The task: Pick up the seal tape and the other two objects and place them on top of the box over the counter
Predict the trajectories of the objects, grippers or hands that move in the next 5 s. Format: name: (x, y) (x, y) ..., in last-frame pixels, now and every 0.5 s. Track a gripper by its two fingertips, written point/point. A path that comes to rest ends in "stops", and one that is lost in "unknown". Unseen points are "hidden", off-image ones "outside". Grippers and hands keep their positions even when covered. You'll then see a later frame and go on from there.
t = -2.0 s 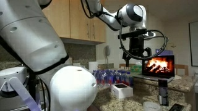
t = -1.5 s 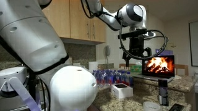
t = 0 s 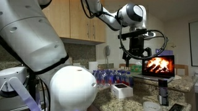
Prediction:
gripper: (144, 68)/(128, 67) (152, 69)/(137, 69) (154, 83)/(140, 82) (150, 88)/(136, 86) (136, 94)/(125, 90) (137, 98)/(128, 92) (146, 88)/(134, 85) (151, 92)/(137, 89) (153, 100)/(138, 96) (150, 106)/(136, 102) (148, 107)/(139, 105)

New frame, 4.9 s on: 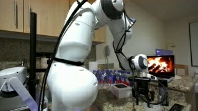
roll of clear seal tape: (152, 107) (149, 106) (147, 103) (130, 83) (118, 77) (115, 78) (116, 81) (117, 83) (117, 84) (118, 84) (119, 85)
gripper: (149, 108)/(138, 105) (144, 106)/(140, 105) (142, 105)/(139, 104) (127, 85)/(125, 85) (111, 76)/(110, 76) (112, 83)/(111, 82) (113, 84)/(112, 83) (114, 84)/(113, 83) (114, 84)/(113, 84) (115, 84)/(114, 83) (117, 84)/(116, 83)

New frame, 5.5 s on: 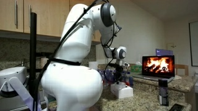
gripper: (118, 84)/(117, 84) (118, 84)/(115, 82) (119, 80)/(115, 78) (123, 71)/(118, 70) (143, 69)/(133, 70) (144, 69)/(134, 70) (158, 63)/(147, 65) (167, 70)/(156, 70) (165, 76)/(156, 74) (167, 76)/(158, 75) (166, 81)/(157, 79)

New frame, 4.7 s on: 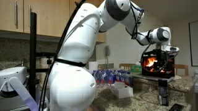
dark spray can: (163, 92) (163, 92) (164, 92) (164, 93) (165, 93) (151, 81) (138, 69) (121, 67) (118, 71) (117, 72) (117, 73)
gripper: (167, 77)/(158, 75) (166, 82)/(157, 80) (165, 83)/(157, 82) (164, 84)/(159, 83) (163, 84)/(158, 83) (160, 75)/(155, 75) (138, 63)/(134, 63) (118, 62)/(116, 62) (116, 65)/(114, 65) (115, 65)/(113, 65) (115, 66)/(114, 67)

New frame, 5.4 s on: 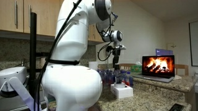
gripper: (115, 68)/(114, 68) (116, 68)/(115, 69) (116, 70)/(115, 70) (117, 70)/(116, 70) (117, 70)/(117, 70) (117, 69)/(116, 69) (118, 68)/(116, 68) (124, 59)/(123, 59) (148, 61)/(142, 61) (161, 69)/(150, 68) (166, 69)/(154, 70)

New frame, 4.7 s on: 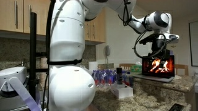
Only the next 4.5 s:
black remote control: (176, 109) (176, 109) (176, 109) (176, 109) (176, 109) (176, 109) (176, 109) (175, 109) (174, 109) (167, 108)
gripper: (161, 68)/(150, 68) (171, 73)/(158, 74) (184, 92)/(168, 91) outside/(177, 98) (197, 100)/(176, 98) (186, 109)/(166, 105) outside/(160, 110) outside outside (167, 110)/(158, 107)

